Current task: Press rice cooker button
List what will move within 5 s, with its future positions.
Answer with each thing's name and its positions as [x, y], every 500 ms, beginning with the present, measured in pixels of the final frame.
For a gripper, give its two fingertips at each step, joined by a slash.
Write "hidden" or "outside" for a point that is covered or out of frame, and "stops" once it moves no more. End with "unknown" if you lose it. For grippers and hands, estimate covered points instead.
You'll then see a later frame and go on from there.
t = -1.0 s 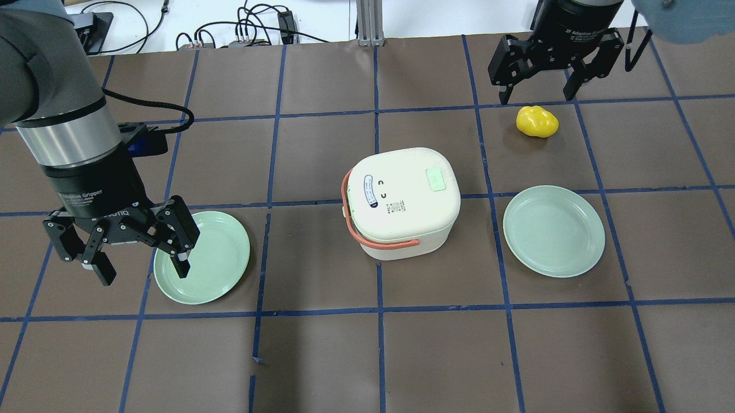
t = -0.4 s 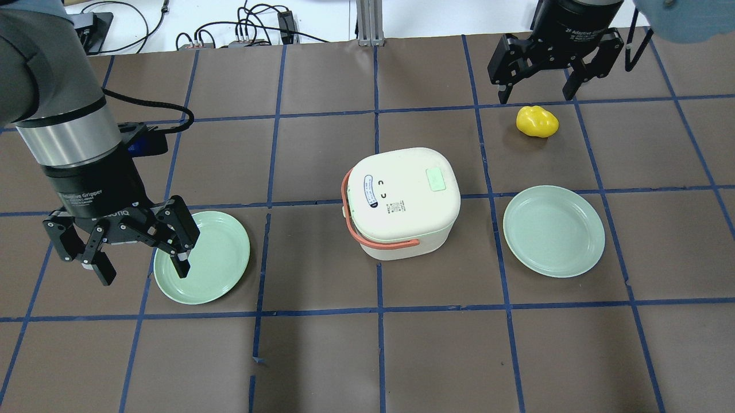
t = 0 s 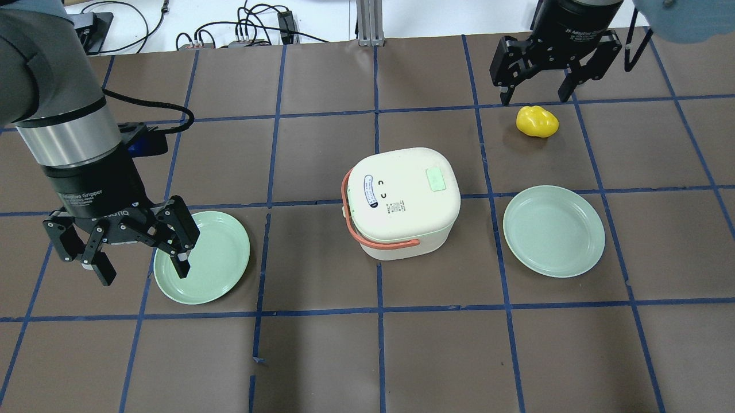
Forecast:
robot's right gripper: [505, 100]/[562, 97] [505, 109]/[525, 108] [485, 138]/[485, 138] [461, 164]/[461, 164] [454, 175]/[454, 175] [447, 174]/[447, 174] [442, 181]/[442, 181] [441, 186]/[441, 186] stops

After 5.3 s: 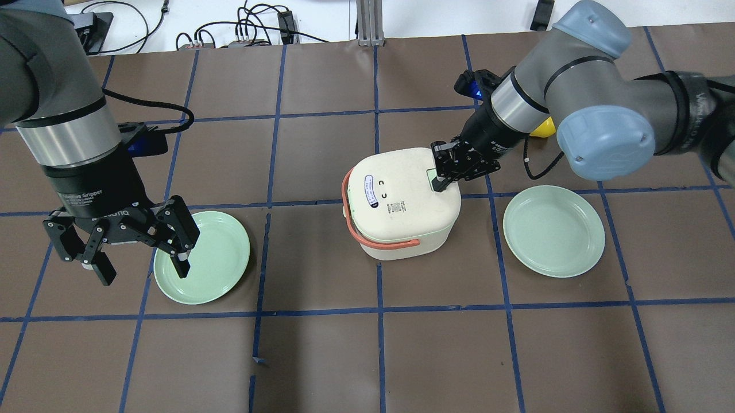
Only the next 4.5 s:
robot's right gripper: [437, 186]/[437, 186] [437, 184]/[438, 184] [442, 164]/[456, 165] [458, 129]/[503, 129] [477, 88]/[532, 88] [482, 65]/[537, 64] [499, 87]/[555, 87] [496, 94]/[554, 96] stops

